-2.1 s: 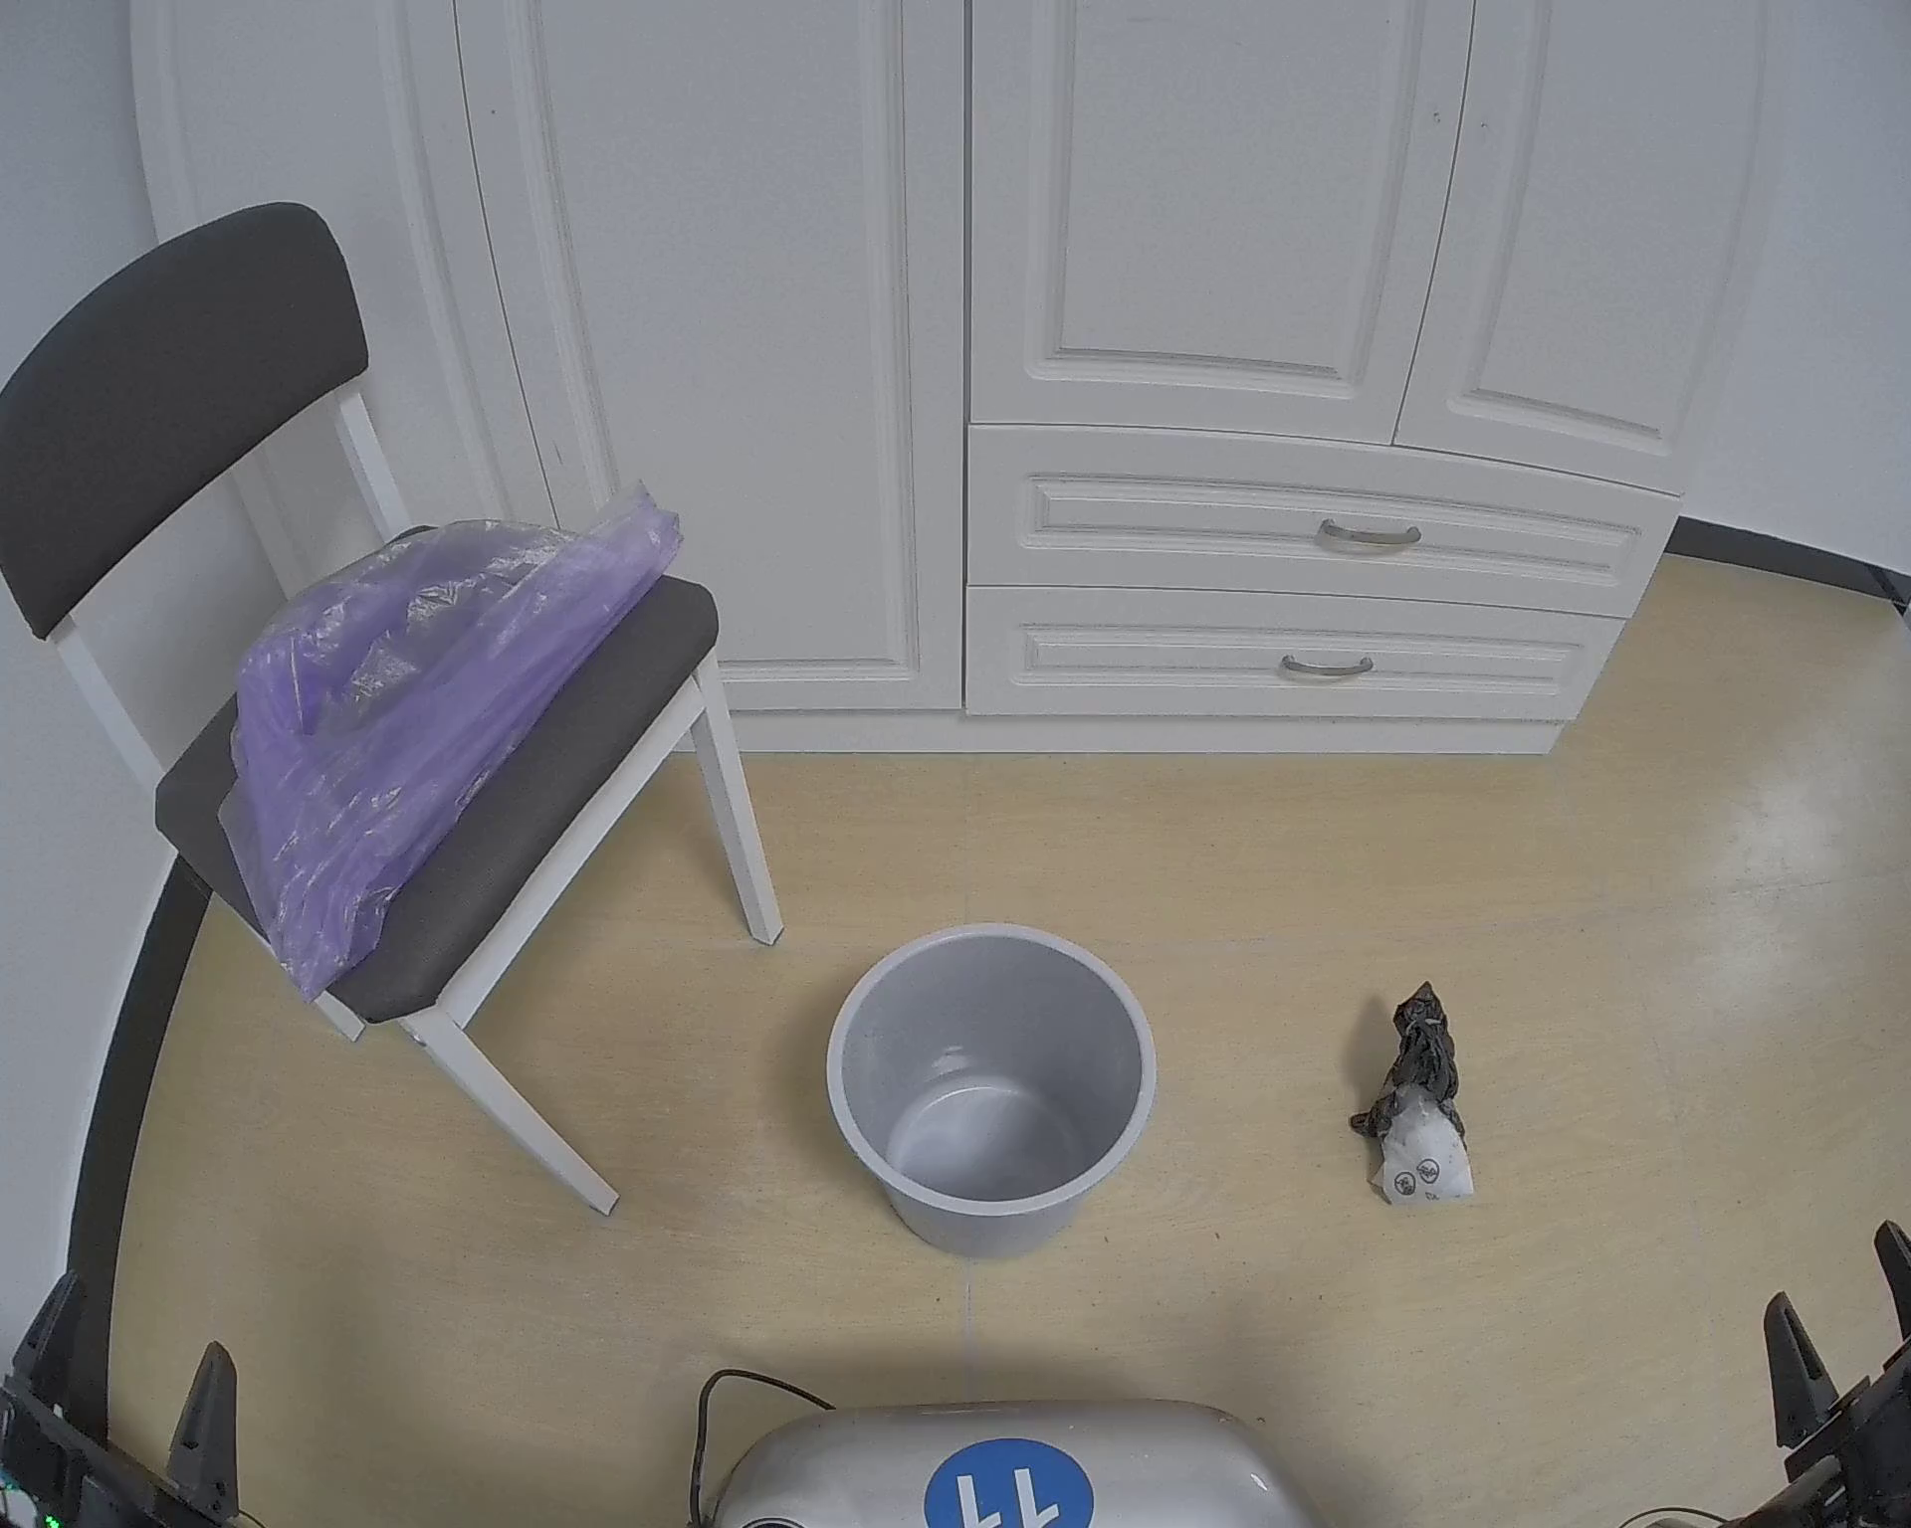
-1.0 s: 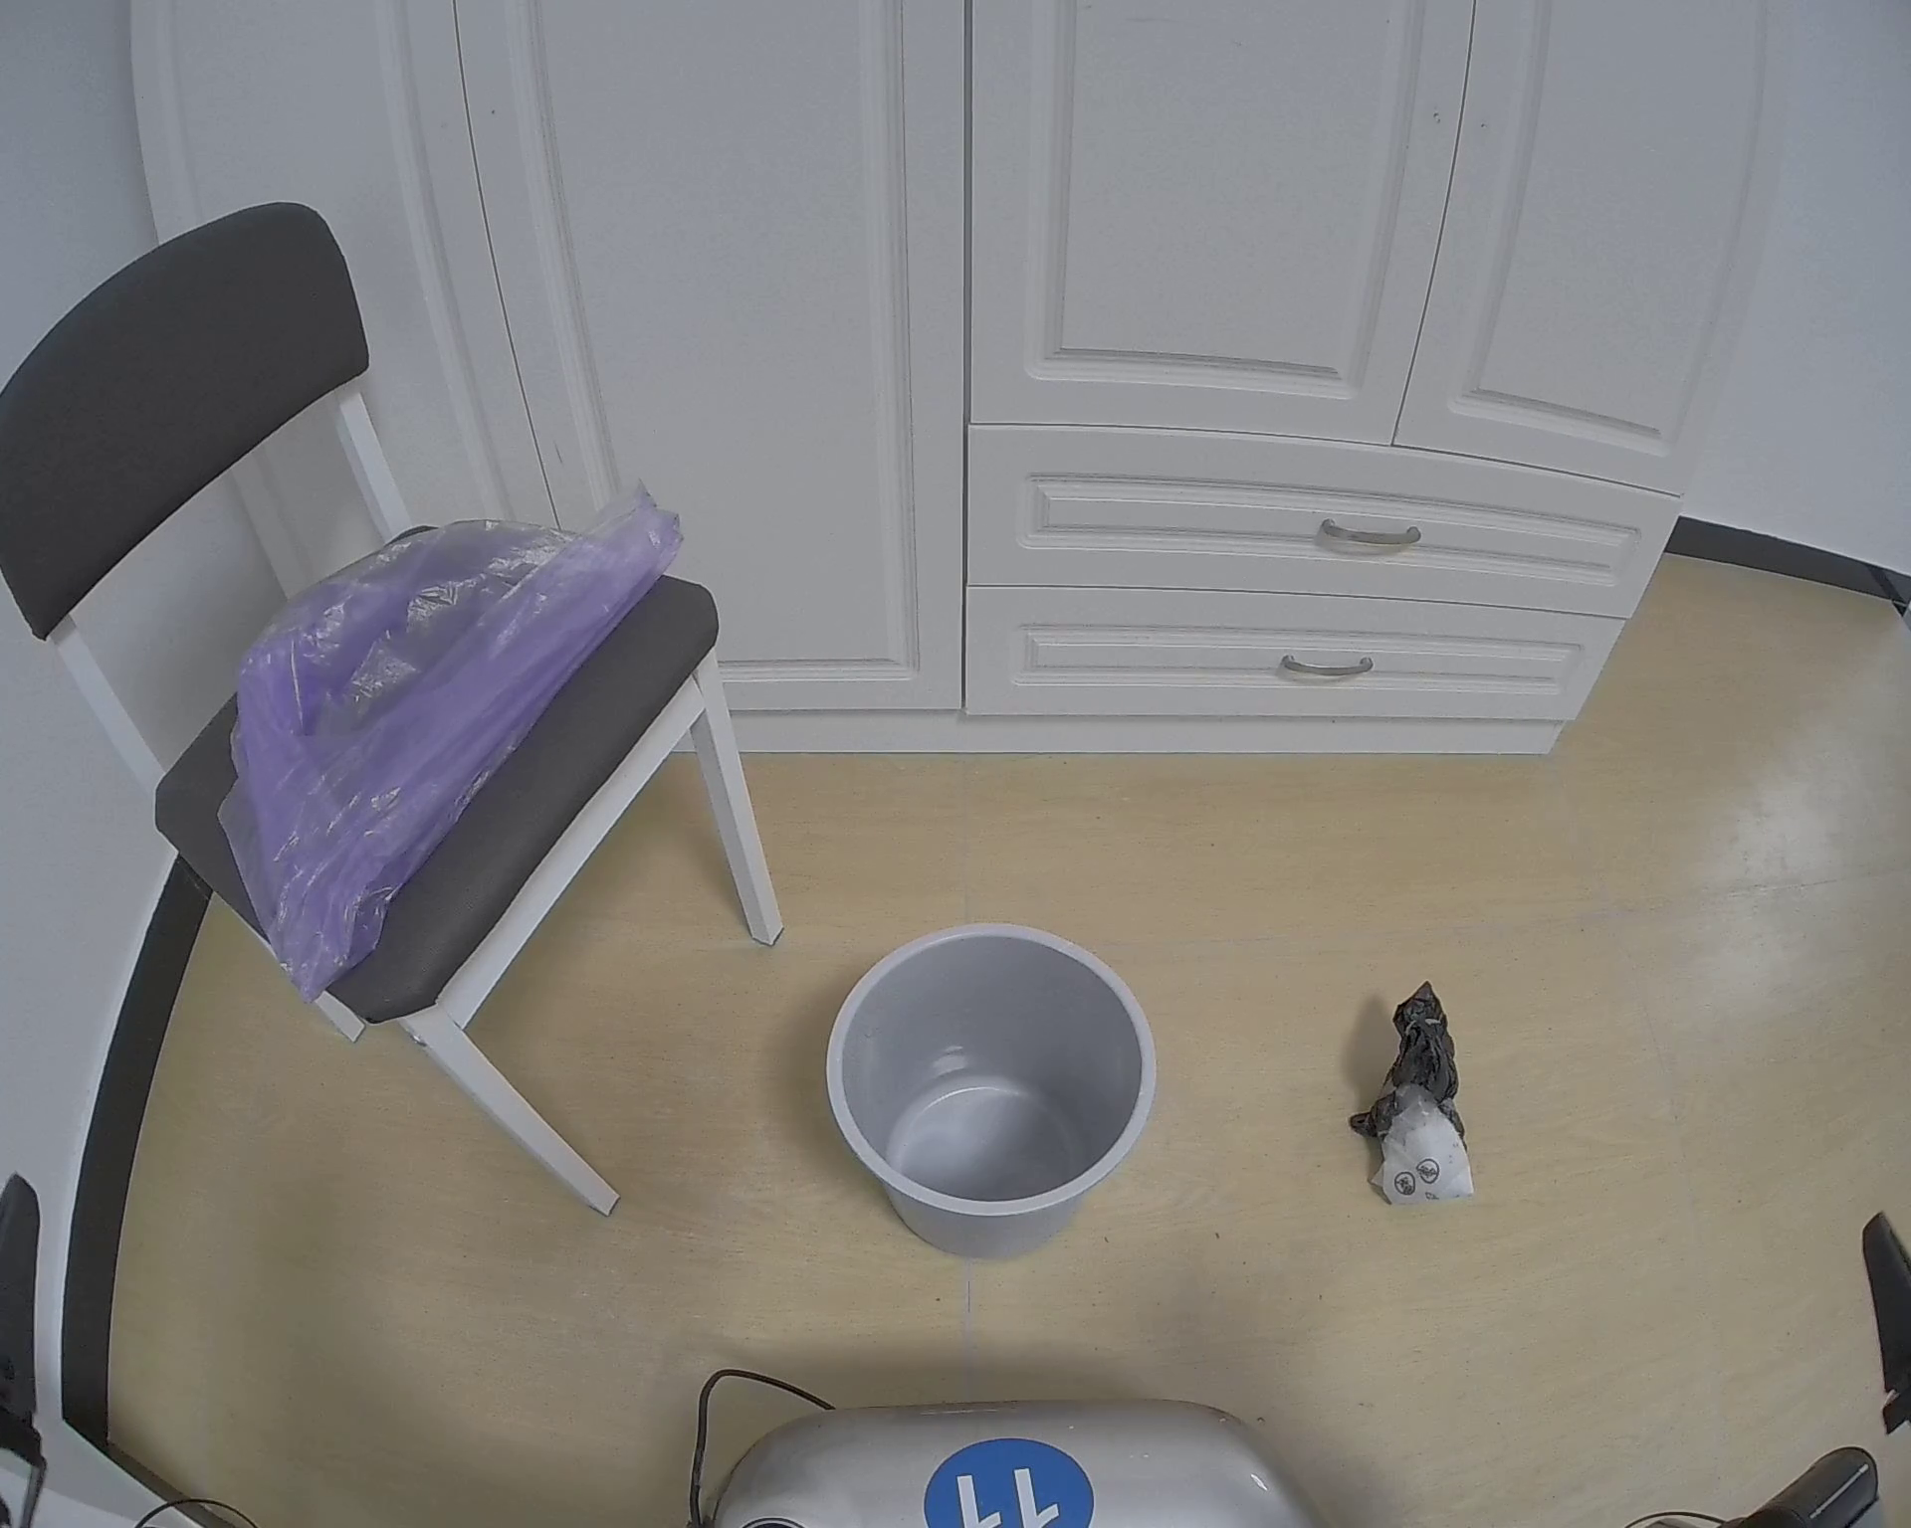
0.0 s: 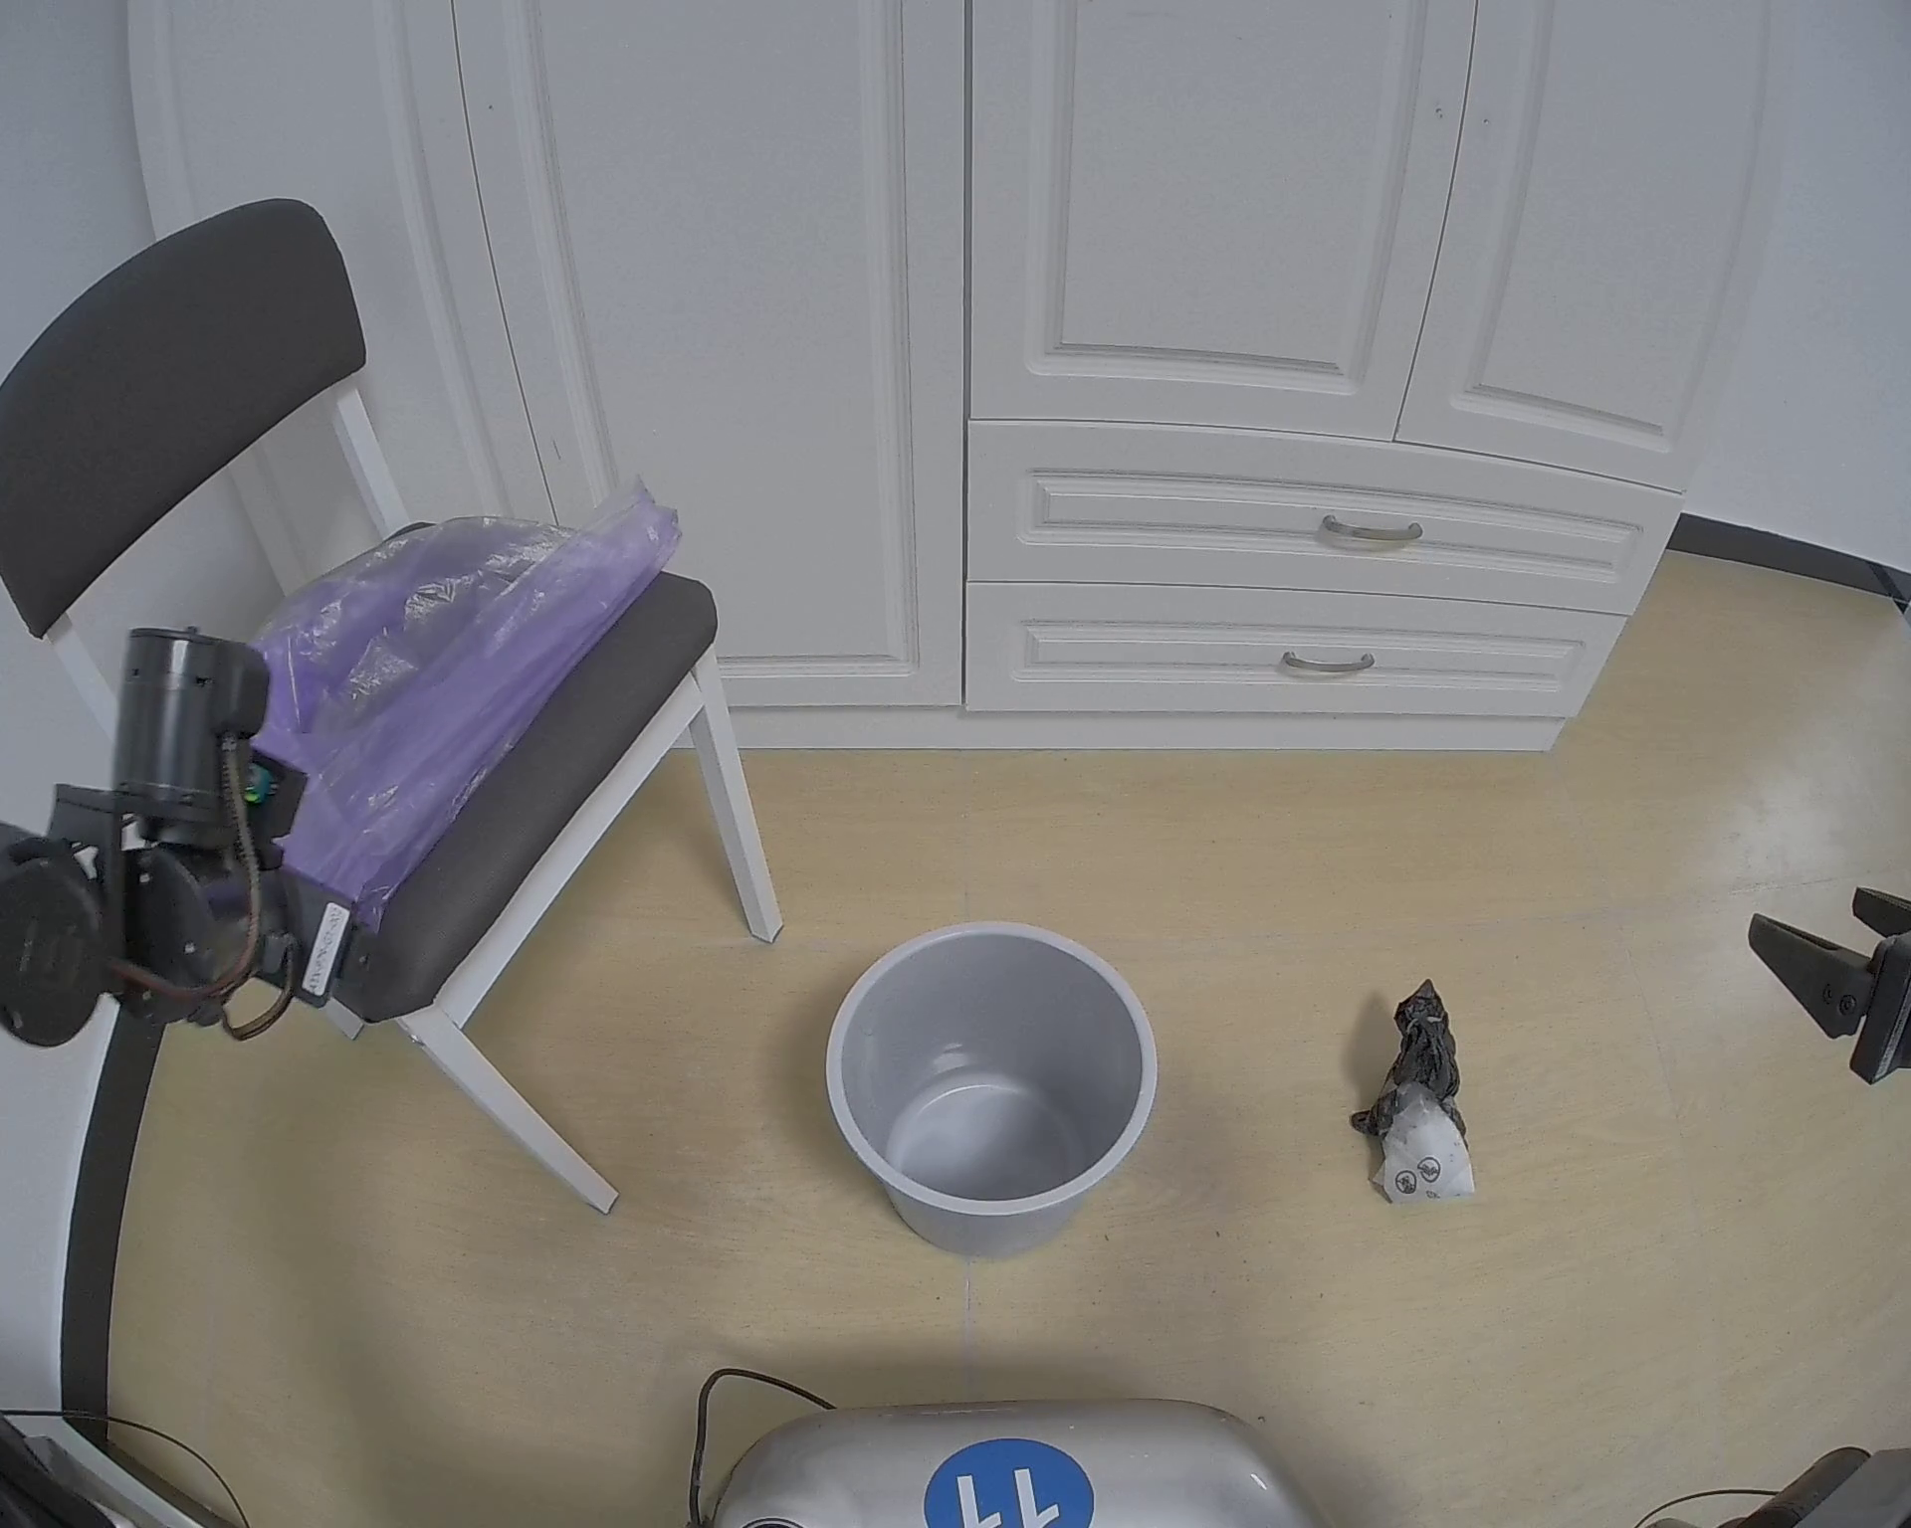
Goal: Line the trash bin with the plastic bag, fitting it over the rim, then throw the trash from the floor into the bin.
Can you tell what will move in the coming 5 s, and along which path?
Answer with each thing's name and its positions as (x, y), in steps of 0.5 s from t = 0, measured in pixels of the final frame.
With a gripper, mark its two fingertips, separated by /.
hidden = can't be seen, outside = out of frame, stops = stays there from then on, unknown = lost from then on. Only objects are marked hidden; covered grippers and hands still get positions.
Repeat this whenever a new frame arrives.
purple plastic bag: (418, 701) (418, 701) (415, 686) (423, 684) (426, 688) (427, 689) (427, 689) (428, 688) (427, 688) (423, 706) (413, 851)
robot's left gripper: (213, 852)/(357, 928) (241, 814)/(369, 895) (153, 724)/(279, 798) (182, 715)/(307, 795) (220, 760)/(337, 854) (247, 765)/(360, 868) (217, 766)/(323, 870) (229, 745)/(337, 847) (296, 779)/(302, 784) (288, 806)/(295, 811) (217, 957)/(226, 961)

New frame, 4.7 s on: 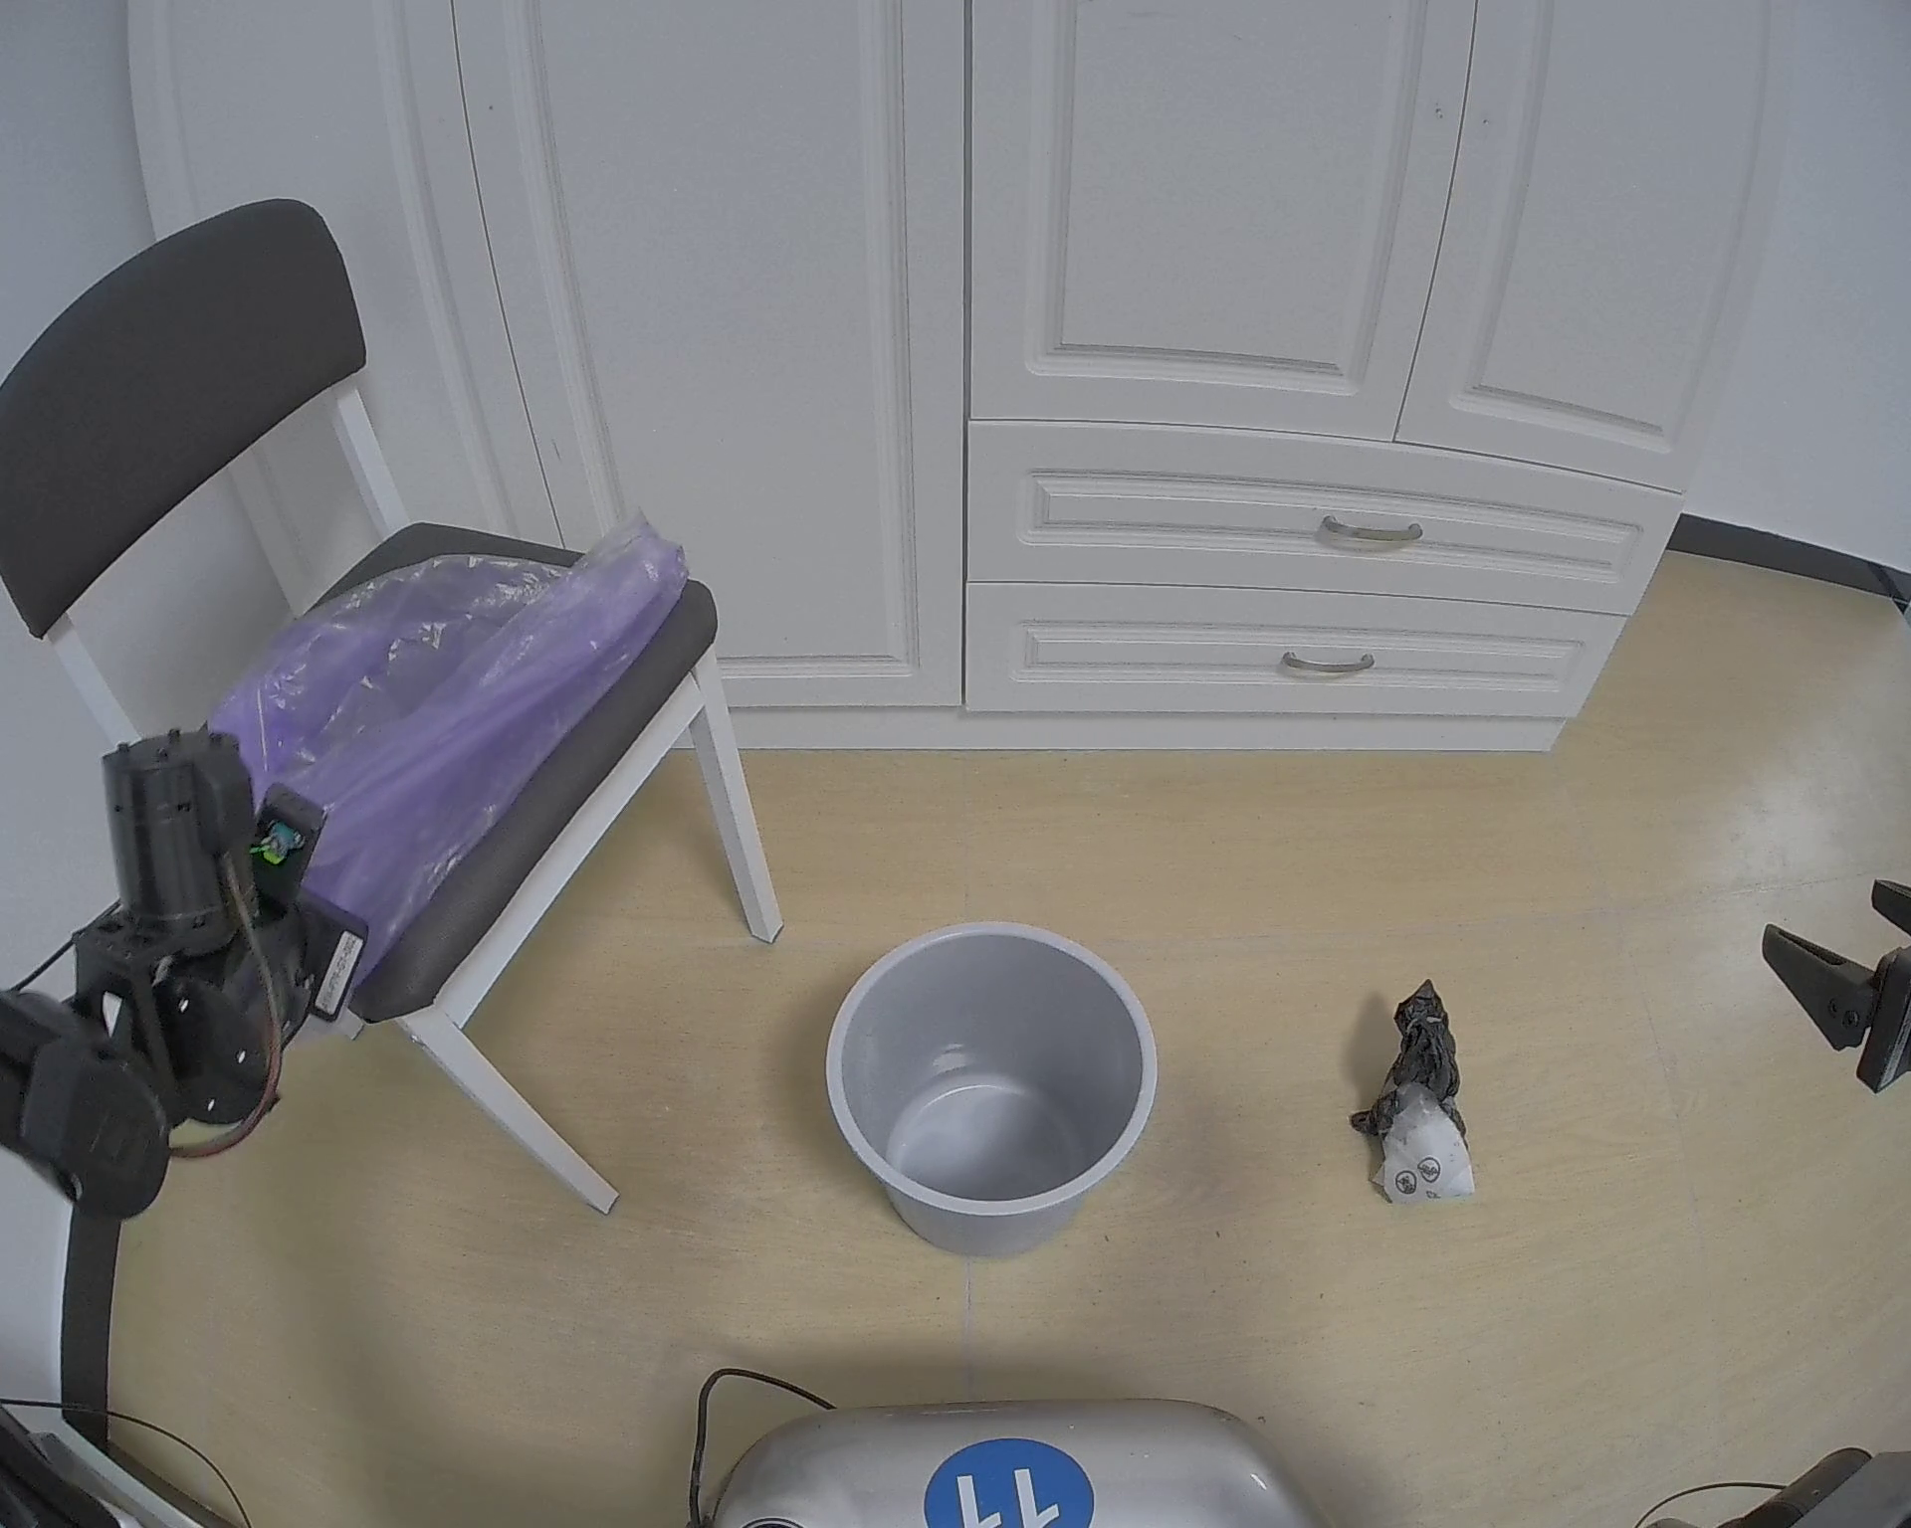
purple plastic bag: (427, 734) (403, 928) (382, 1030) (418, 1021) (454, 1012) (573, 892) (713, 784) (778, 706) (754, 682) (767, 692) (746, 716)
robot's left gripper: (279, 866)/(287, 870) (161, 994)/(171, 997) (118, 944)/(127, 947) (175, 812)/(184, 813) (259, 750)/(268, 752) (471, 437)/(481, 432) (560, 392)/(570, 386) (544, 329)/(555, 321) (511, 294)/(521, 286) (496, 280)/(506, 272) (531, 272)/(542, 264)
robot's right gripper: (1770, 938)/(1874, 895) (1769, 949)/(1871, 897) (1769, 960)/(1869, 901) (1765, 968)/(1866, 905) (1677, 1051)/(1772, 951) (1399, 1002)/(1520, 911) (1111, 1248)/(1285, 1107) (981, 1089)/(1179, 1040) (1081, 882)/(1261, 883) (1080, 912)/(1236, 914) (1042, 936)/(1199, 938)

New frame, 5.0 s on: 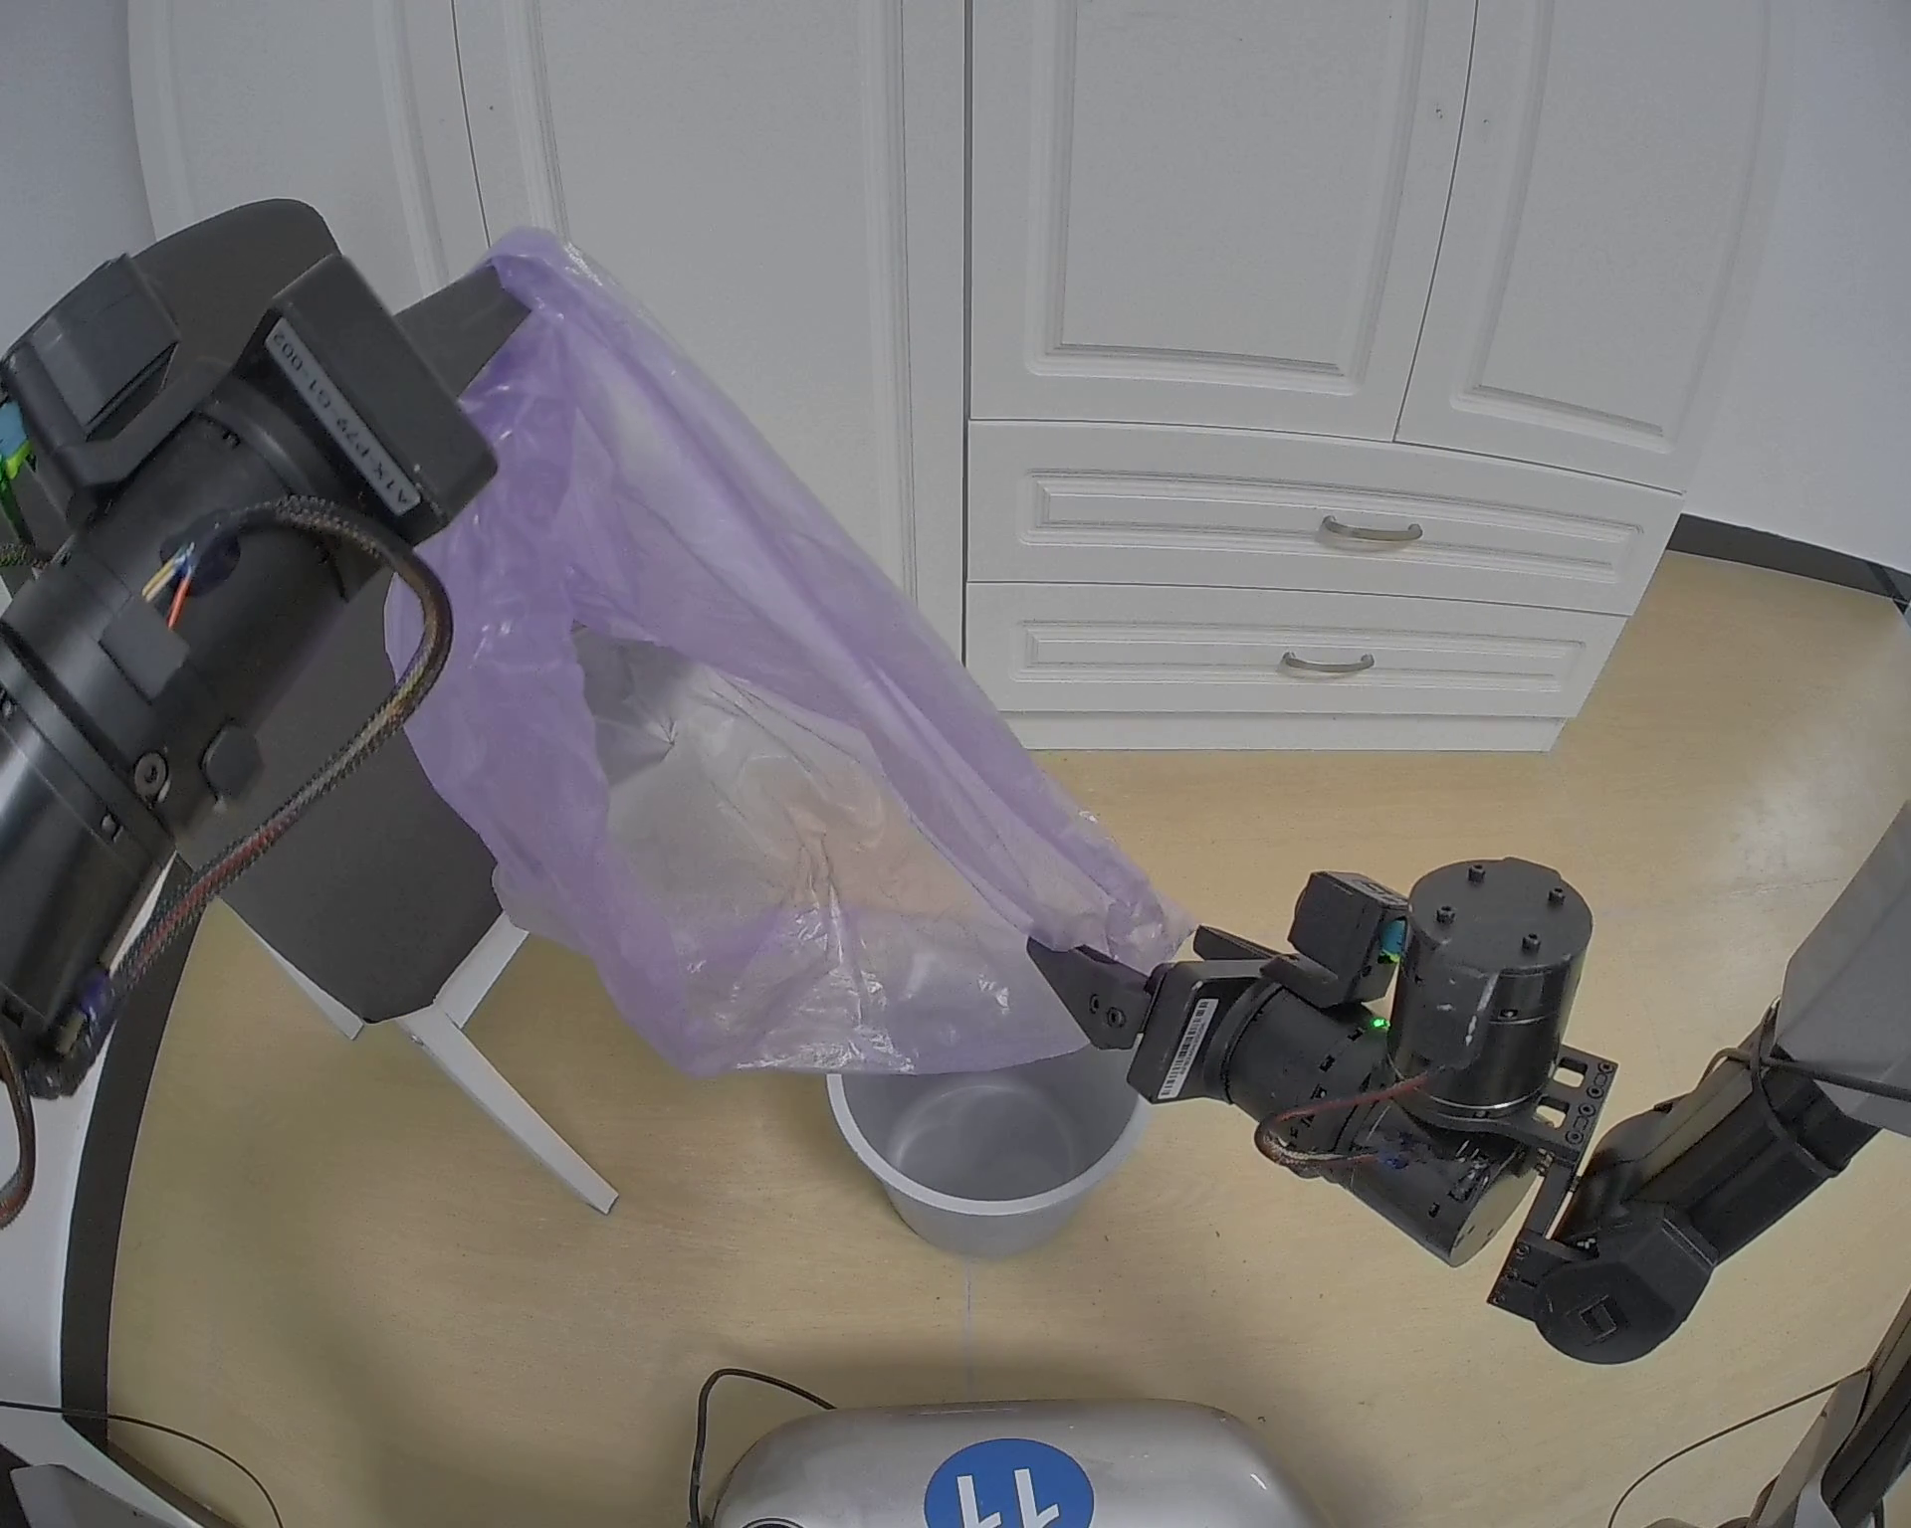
purple plastic bag: (746, 716) (761, 734) (904, 778) (1046, 821) (1080, 880) (1040, 962) (1041, 1013) (1051, 1049) (1037, 1066) (976, 1111) (967, 1100)
robot's left gripper: (531, 272)/(542, 264) (546, 267)/(557, 258) (561, 302)/(573, 294) (678, 713)/(689, 714) (691, 802)/(701, 804) (659, 795)/(668, 796) (708, 799)/(718, 800) (826, 877)/(835, 880) (918, 916)/(927, 917) (936, 930)/(945, 928) (911, 896)/(918, 893)
robot's right gripper: (1042, 936)/(1199, 938) (1034, 980)/(1185, 962) (1194, 929)/(1203, 928) (1401, 687)/(1409, 689) (1424, 714)/(1431, 715) (1462, 914)/(1470, 911) (1453, 998)/(1461, 994) (1405, 953)/(1413, 947) (1231, 1006)/(1240, 1002) (1143, 1031)/(1152, 1028) (1168, 1043)/(1176, 1043)

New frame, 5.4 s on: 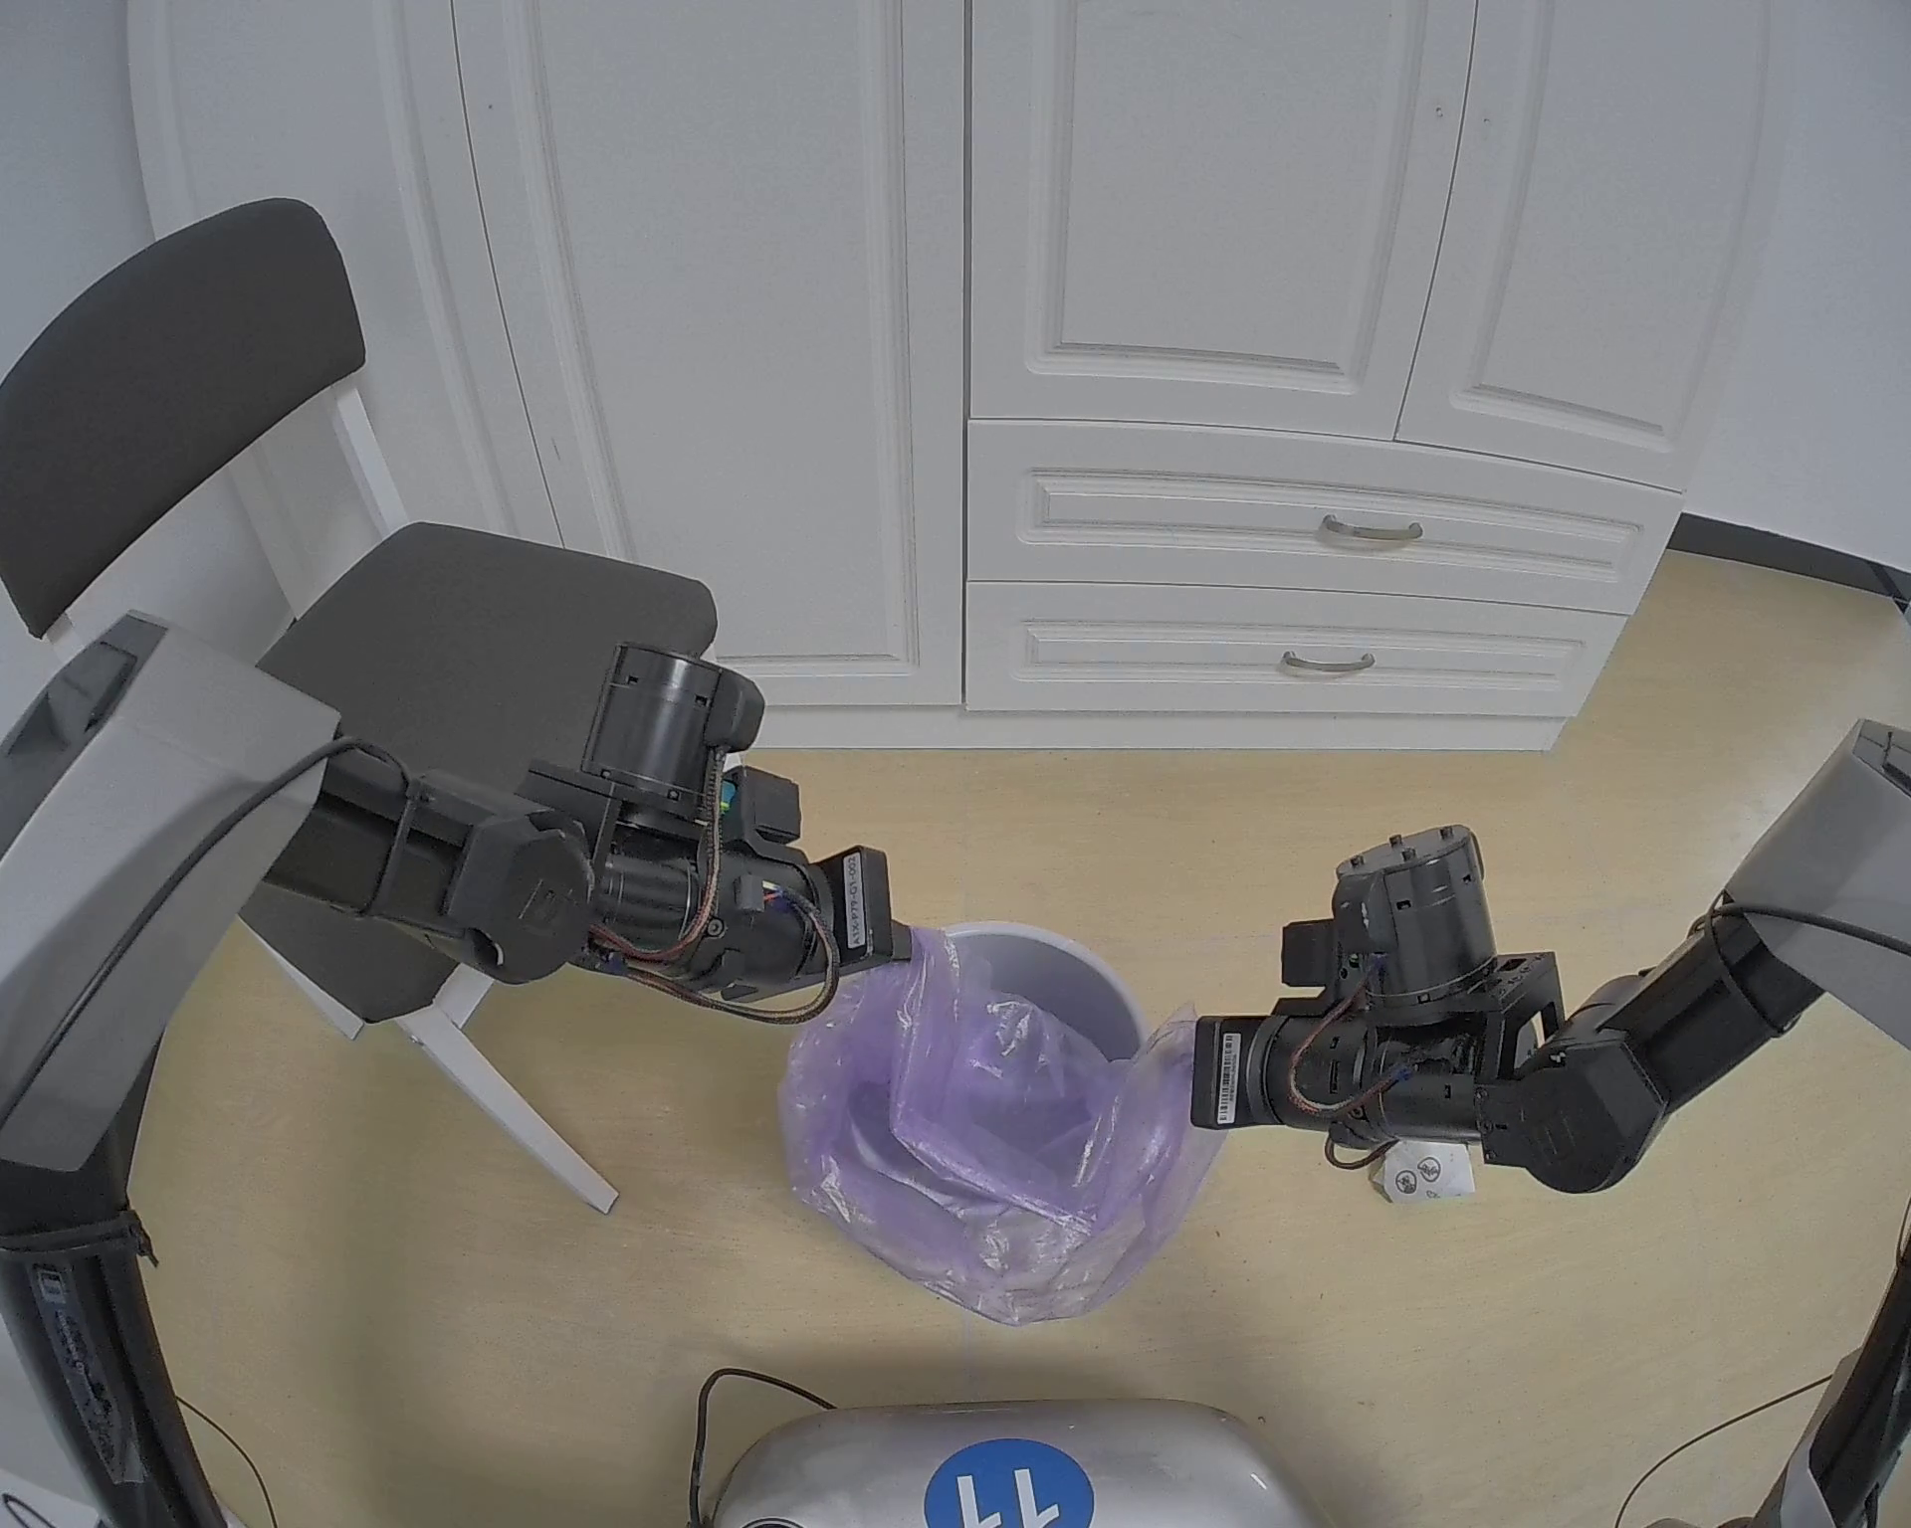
purple plastic bag: (988, 1131) (999, 1117) (1000, 1083) (992, 1096) (993, 1105) (999, 1112) (1006, 1119) (1000, 1139) (994, 1154) (990, 1151) (973, 1148)
robot's left gripper: (918, 952)/(925, 950) (916, 940)/(922, 938) (922, 907)/(928, 903) (946, 963)/(951, 959) (918, 958)/(924, 955) (855, 986)/(862, 984) (811, 1028)/(819, 1028) (753, 1059)/(760, 1060) (726, 1093)/(732, 1095) (765, 1058)/(772, 1059) (762, 1076)/(768, 1078)
robot's right gripper: (1171, 1062)/(1178, 1061) (1209, 1034)/(1216, 1034) (1151, 1003)/(1156, 1004) (1106, 1033)/(1111, 1035) (1146, 993)/(1151, 996) (1242, 1025)/(1248, 1025) (1294, 1072)/(1300, 1070) (1329, 1146)/(1335, 1142) (1342, 1173)/(1347, 1169) (1292, 1143)/(1298, 1140) (1261, 1156)/(1266, 1154)

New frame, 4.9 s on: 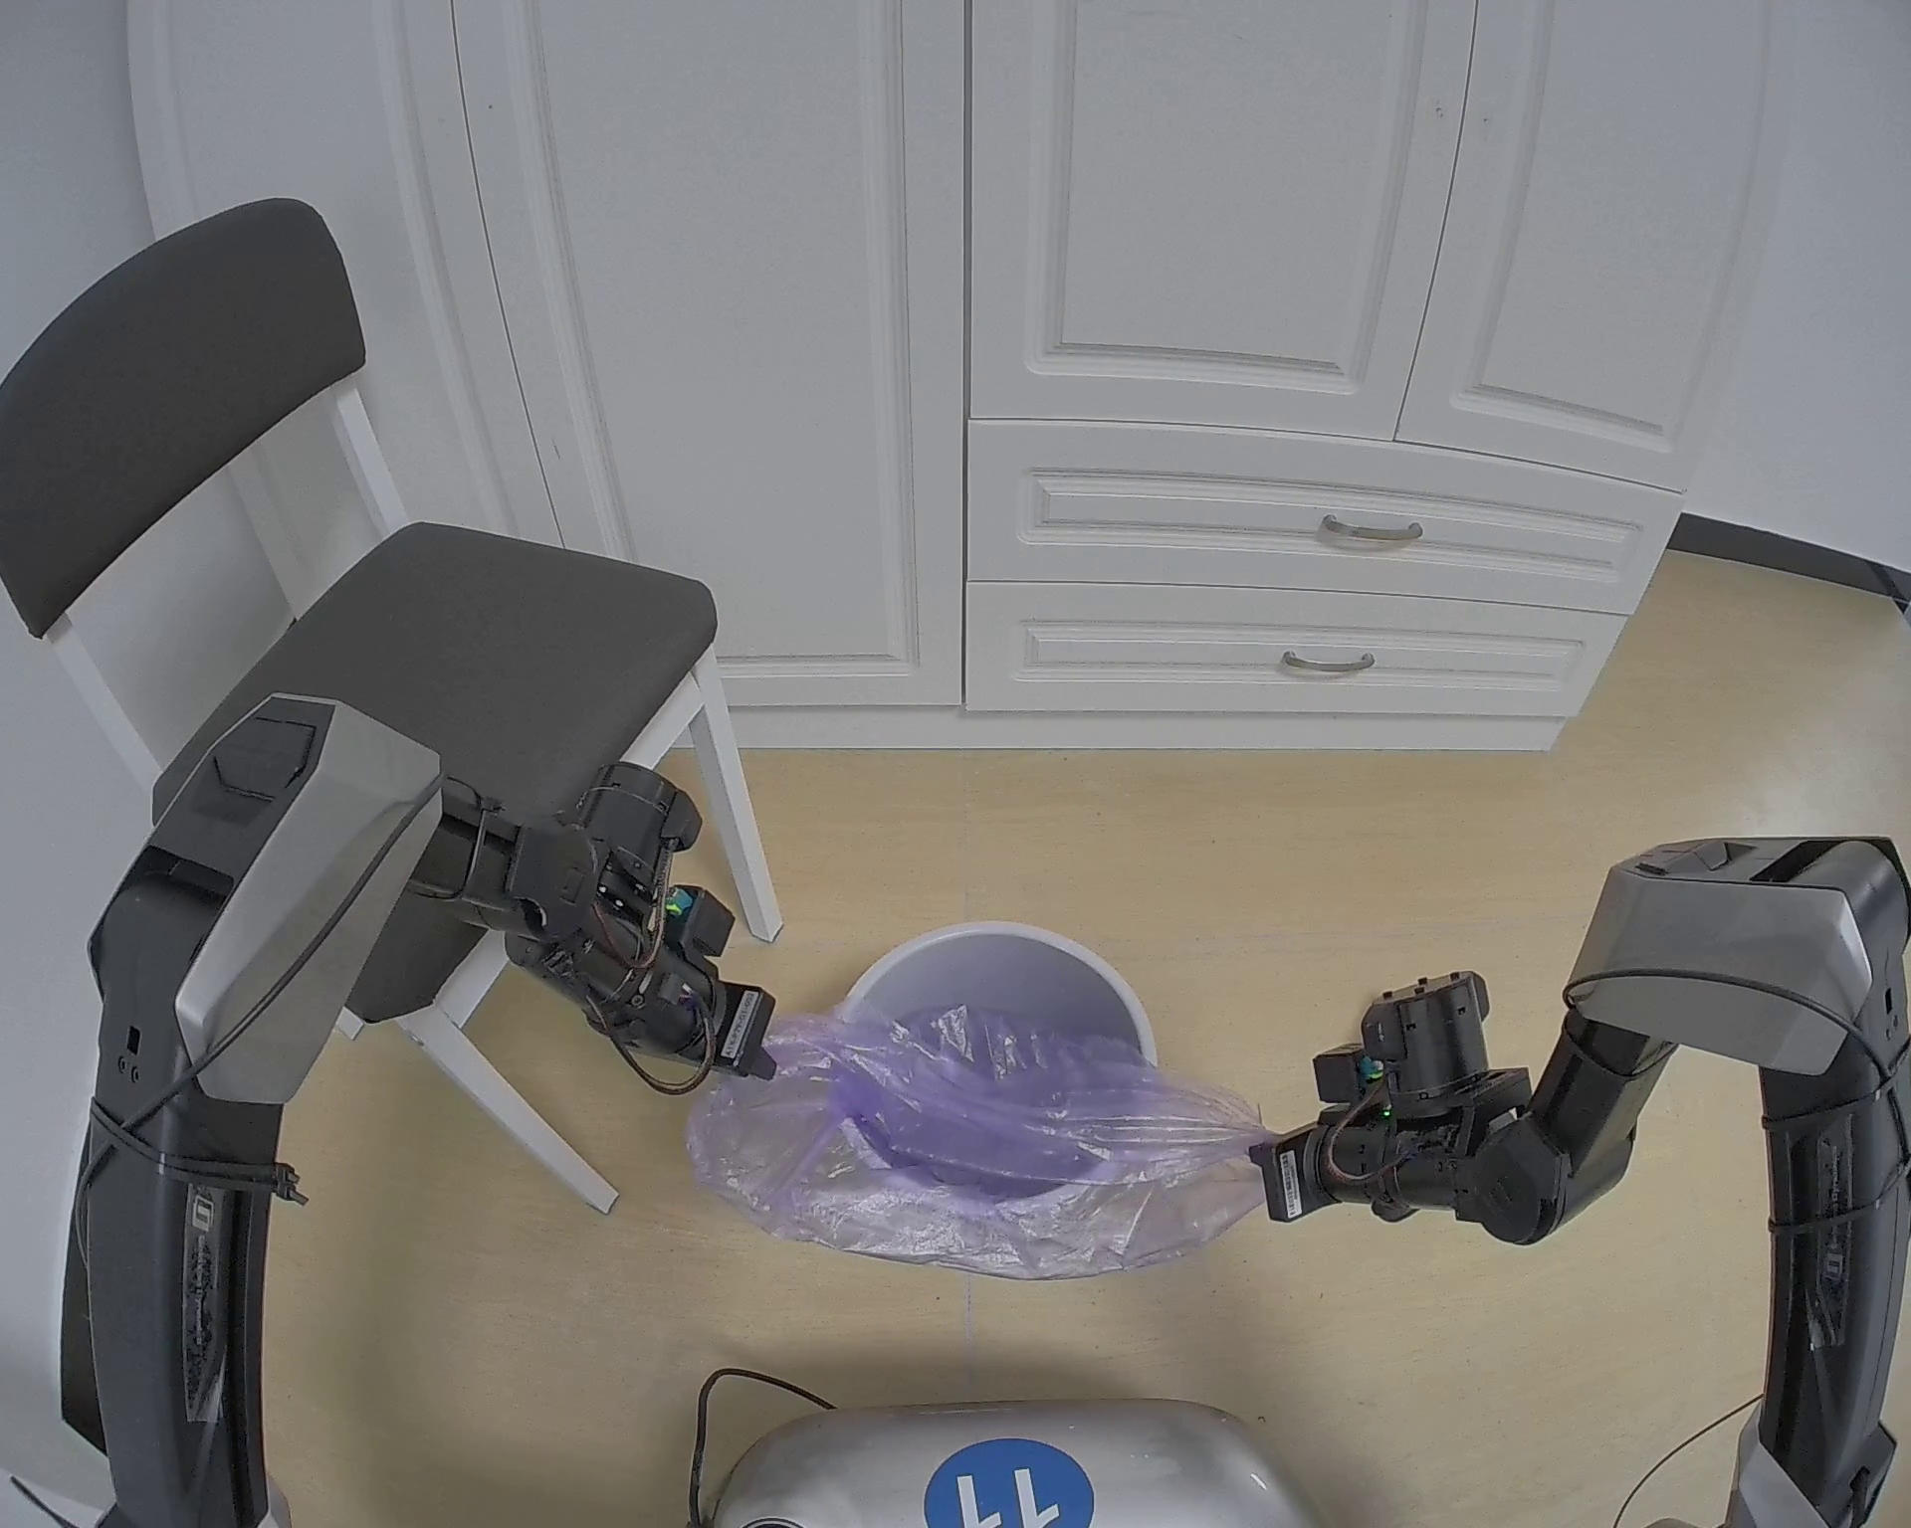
purple plastic bag: (973, 1146) (973, 1155) (970, 1152) (979, 1140) (983, 1138) (985, 1140) (986, 1139) (994, 1121) (1012, 1063) (1001, 1042) (1003, 1047)
robot's left gripper: (763, 1068)/(769, 1069) (749, 1097)/(755, 1098) (747, 1060)/(752, 1061) (787, 993)/(792, 995) (797, 985)/(803, 987) (788, 988)/(814, 994) (756, 986)/(850, 1008) (757, 970)/(852, 993) (765, 913)/(859, 929) (782, 928)/(875, 946) (780, 946)/(879, 957)
robot's right gripper: (1257, 1153)/(1263, 1150) (1268, 1173)/(1273, 1170) (1238, 1194)/(1314, 1163) (1270, 1193)/(1352, 1118) (1133, 1135)/(1257, 1054) (999, 1095)/(1117, 1000) (988, 1105)/(1095, 1012) (1056, 990)/(1067, 983) (1061, 869)/(1068, 867) (953, 849)/(1077, 826) (1025, 966)/(1157, 948)

